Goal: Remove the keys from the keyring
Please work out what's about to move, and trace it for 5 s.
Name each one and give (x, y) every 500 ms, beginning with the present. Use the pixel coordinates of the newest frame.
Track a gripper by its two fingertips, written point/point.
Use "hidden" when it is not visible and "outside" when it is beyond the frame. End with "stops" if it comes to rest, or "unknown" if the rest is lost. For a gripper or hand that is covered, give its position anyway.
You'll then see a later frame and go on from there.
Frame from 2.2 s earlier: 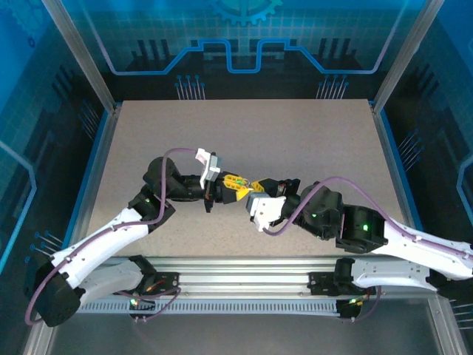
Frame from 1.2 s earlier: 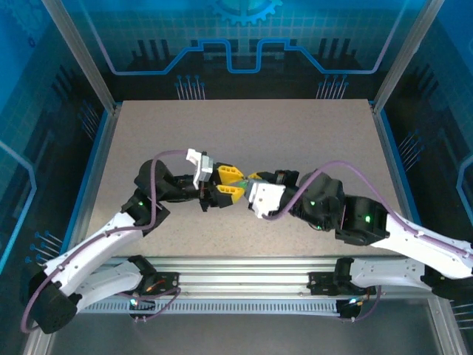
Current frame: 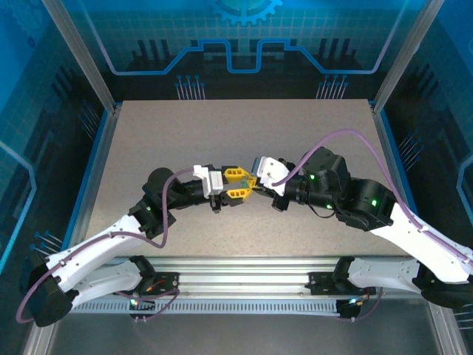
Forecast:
keyring with green tag and silver key: (246, 183) (249, 182) (250, 182) (251, 182) (254, 178) (259, 172) (257, 189) (255, 201) (253, 203) (253, 203) (253, 207)
robot's left gripper: (250, 176)/(253, 188) (251, 181)/(252, 181) (252, 174)/(255, 187) (255, 176)/(257, 188) (257, 181)/(257, 181) (256, 178)/(256, 179) (253, 188)/(253, 188) (253, 202)/(253, 202) stops
robot's right gripper: (250, 181)/(251, 180) (255, 180)/(255, 179) (254, 182)/(254, 181) (255, 181)/(255, 180) (258, 179)/(258, 178) (265, 177)/(268, 172) (274, 184)/(277, 178) (262, 195)/(262, 186) (256, 203)/(255, 196) stops

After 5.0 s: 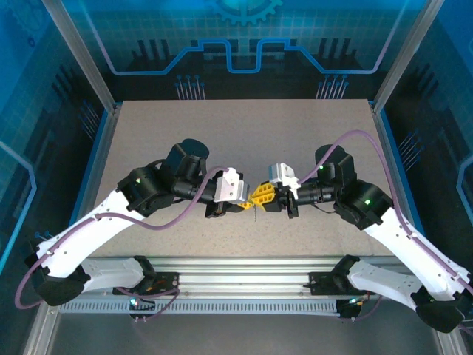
keyring with green tag and silver key: (253, 207) (249, 194) (244, 181) (241, 163) (238, 154) (234, 158) (233, 158) (232, 159) (230, 162) (232, 163) (234, 165)
robot's left gripper: (252, 204)/(252, 204) (252, 201)/(252, 205) (224, 169)/(228, 182) (223, 148)/(231, 164) (226, 142)/(228, 153) (230, 145)/(230, 158) (232, 148)/(232, 160) (232, 149)/(232, 155) (231, 152)/(231, 153) (232, 153)/(232, 153) (235, 154)/(235, 154)
robot's right gripper: (254, 201)/(254, 197) (253, 198)/(253, 197) (246, 171)/(246, 171) (240, 145)/(240, 144) (242, 148)/(241, 147) (236, 151)/(236, 150) (236, 151)/(236, 151) (234, 153)/(234, 152) (235, 153)/(235, 152) (253, 159)/(250, 146) (240, 164)/(236, 156)

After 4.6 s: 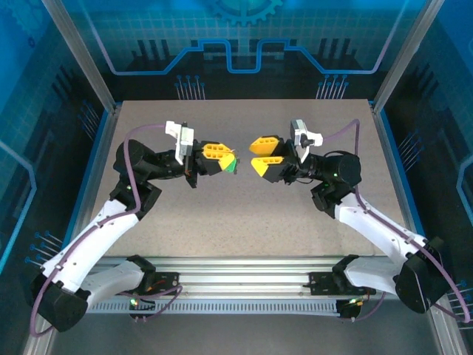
robot's right gripper: (254, 160)/(251, 147) (240, 165)/(235, 158) (237, 171)/(231, 163) (236, 173)/(230, 166) (237, 172)/(232, 166) (241, 171)/(236, 162) (247, 167)/(240, 154) (239, 167)/(231, 157) (239, 168)/(230, 160) (240, 164)/(233, 157) (240, 162)/(235, 157)

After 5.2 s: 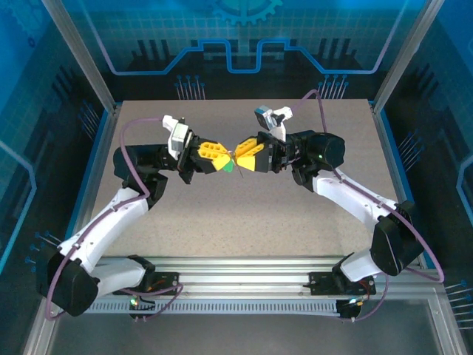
robot's left gripper: (229, 154)/(229, 155) (227, 157)/(227, 157) (225, 156)/(225, 157) (227, 158)/(227, 158) (229, 157)/(229, 157) (227, 158)/(227, 159) (226, 159)/(226, 160) (225, 157)/(225, 158) (226, 157)/(226, 158) (226, 159)/(226, 159) (226, 165)/(226, 166)
robot's right gripper: (239, 162)/(235, 158) (238, 162)/(234, 159) (238, 164)/(233, 161) (238, 163)/(230, 158) (234, 168)/(228, 164) (237, 167)/(231, 163) (236, 166)/(232, 163) (237, 167)/(231, 164) (233, 166)/(230, 164) (234, 162)/(234, 162) (236, 173)/(236, 172)

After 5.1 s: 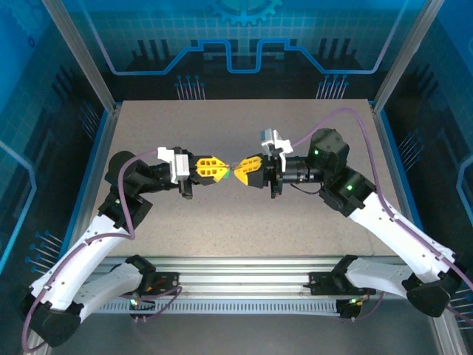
keyring with green tag and silver key: (231, 170) (231, 172) (231, 174) (232, 178) (232, 180) (230, 179) (228, 182) (226, 184) (226, 181) (230, 180) (234, 179)
robot's left gripper: (226, 165)/(226, 166) (228, 168)/(228, 168) (228, 171)/(228, 171) (232, 176)/(232, 176) (233, 176)/(233, 176) (231, 167)/(232, 180) (228, 163)/(230, 183) (226, 163)/(229, 186) (226, 165)/(228, 188) (220, 161)/(224, 181) (228, 158)/(229, 175)
robot's right gripper: (237, 172)/(237, 172) (235, 173)/(236, 172) (231, 174)/(231, 173) (236, 181)/(237, 180) (237, 182)/(237, 182) (234, 182)/(234, 181) (233, 183)/(233, 182) (232, 185)/(232, 184) (231, 177)/(231, 176) (240, 172)/(240, 172) (240, 176)/(240, 176)

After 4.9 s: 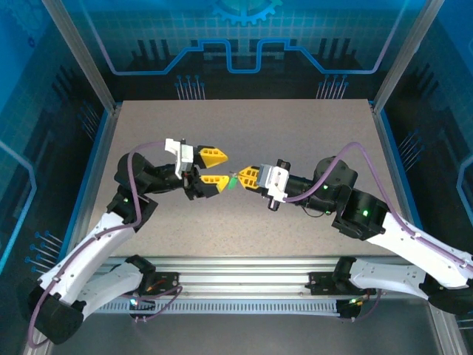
keyring with green tag and silver key: (234, 180) (236, 178) (237, 178) (236, 178) (236, 178) (236, 177) (237, 178) (236, 178) (234, 176) (233, 174) (235, 167)
robot's left gripper: (227, 157)/(229, 176) (228, 160)/(228, 175) (231, 157)/(228, 174) (232, 159)/(229, 173) (233, 165)/(231, 172) (233, 170)/(233, 170) (230, 164)/(230, 165) (229, 155)/(226, 169) (232, 160)/(228, 175) (231, 167)/(230, 167) (231, 160)/(230, 163)

